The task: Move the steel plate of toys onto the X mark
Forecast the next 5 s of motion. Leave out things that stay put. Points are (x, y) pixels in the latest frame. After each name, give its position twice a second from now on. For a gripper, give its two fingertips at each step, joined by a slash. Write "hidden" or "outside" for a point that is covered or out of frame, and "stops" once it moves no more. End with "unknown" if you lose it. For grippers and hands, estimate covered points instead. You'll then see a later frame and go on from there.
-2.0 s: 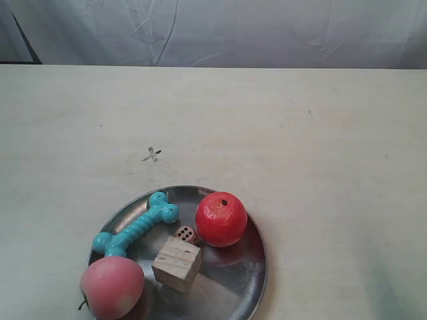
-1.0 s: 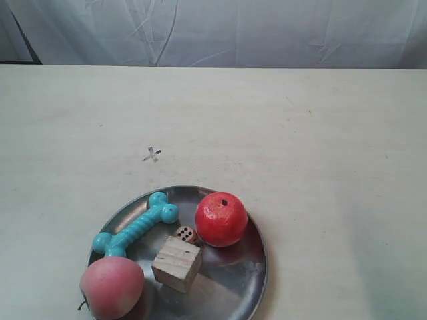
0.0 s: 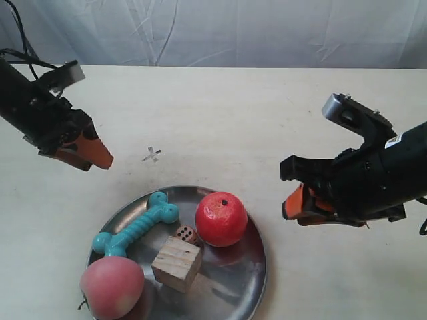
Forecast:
robot's left gripper: (91, 168)/(109, 166) (105, 198)/(122, 200) (105, 197)/(122, 200) (115, 201)/(131, 208) (115, 199)/(132, 208) (117, 208)/(134, 214) (123, 212)/(140, 219) (123, 212)/(140, 219) (123, 212)/(140, 219) (124, 214)/(138, 219) (125, 218)/(127, 219)
robot's right gripper: (285, 211)/(301, 216) (239, 252)/(292, 266) (222, 276)/(278, 291) (237, 285)/(290, 305) (224, 280)/(276, 302) (223, 284)/(275, 306) (225, 281)/(276, 305) (219, 286)/(269, 313) (209, 291)/outside (221, 304)/outside (240, 313)/(247, 318)

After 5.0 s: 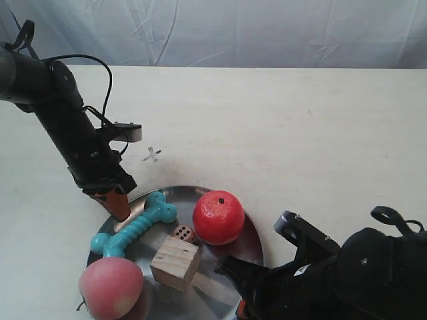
round steel plate: (175, 260) (173, 261) (168, 261) (163, 262) (163, 255) (163, 242) (164, 235) (158, 216) (164, 184) (157, 171) (155, 169)
red toy fruit: (219, 217) (218, 218) (214, 219) (210, 219) (209, 209) (207, 193) (207, 183) (200, 166) (201, 140) (191, 130) (188, 129)
pink toy peach: (111, 288) (109, 289) (103, 292) (97, 295) (99, 286) (97, 265) (102, 257) (99, 237) (111, 205) (109, 190) (107, 187)
teal toy bone: (133, 228) (132, 229) (126, 230) (121, 232) (121, 224) (122, 204) (123, 197) (118, 180) (125, 155) (121, 145) (119, 144)
wooden block: (175, 263) (173, 264) (169, 266) (165, 267) (165, 257) (163, 239) (166, 229) (160, 209) (165, 180) (158, 167) (156, 165)
small wooden die: (184, 236) (183, 237) (178, 238) (174, 239) (174, 230) (172, 211) (173, 203) (167, 185) (172, 158) (164, 148) (161, 147)
robot's left gripper: (125, 218)/(127, 219) (123, 219)/(126, 220) (117, 217)/(119, 218) (110, 219)/(112, 220) (110, 212)/(112, 213) (111, 193)/(114, 194) (111, 188)/(113, 189) (109, 169)/(111, 170) (113, 148)/(116, 149) (108, 138)/(112, 140) (109, 136)/(113, 139)
robot's right gripper: (240, 313)/(247, 318) (239, 318)/outside (237, 318)/outside (235, 319)/outside (234, 306)/(239, 309) (229, 290)/(233, 292) (232, 274)/(236, 276) (227, 247)/(230, 249) (224, 213)/(227, 215) (209, 191)/(212, 192) (209, 192)/(212, 194)

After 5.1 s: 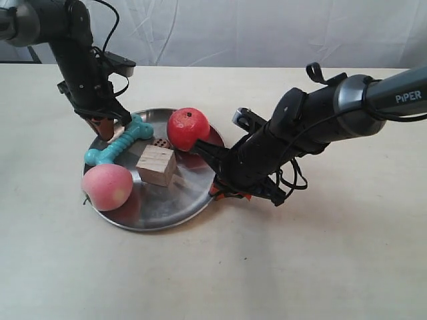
round steel plate: (155, 169) (159, 171) (162, 174) stops
red toy fruit: (188, 129) (195, 133) (199, 135) (190, 126) (193, 134) stops
pink toy peach: (107, 187) (112, 185) (116, 189) (121, 187) (121, 187) (121, 183) stops
teal toy bone: (119, 144) (125, 143) (129, 146) (139, 152) (135, 151) stops
wooden block: (156, 165) (161, 167) (165, 170) (157, 169) stops
small wooden die: (161, 147) (168, 148) (171, 151) stops
robot's left gripper: (109, 136)/(113, 139) (113, 135)/(128, 142) (116, 137)/(131, 143) (122, 139)/(142, 146) (116, 138)/(137, 145) (86, 92)/(101, 96) outside outside stops
robot's right gripper: (209, 192)/(212, 194) (200, 190)/(220, 201) (192, 189)/(224, 205) (192, 180)/(225, 194) (206, 197)/(241, 206) (226, 175)/(248, 178) (301, 95)/(303, 95) (386, 64)/(389, 64) outside outside outside

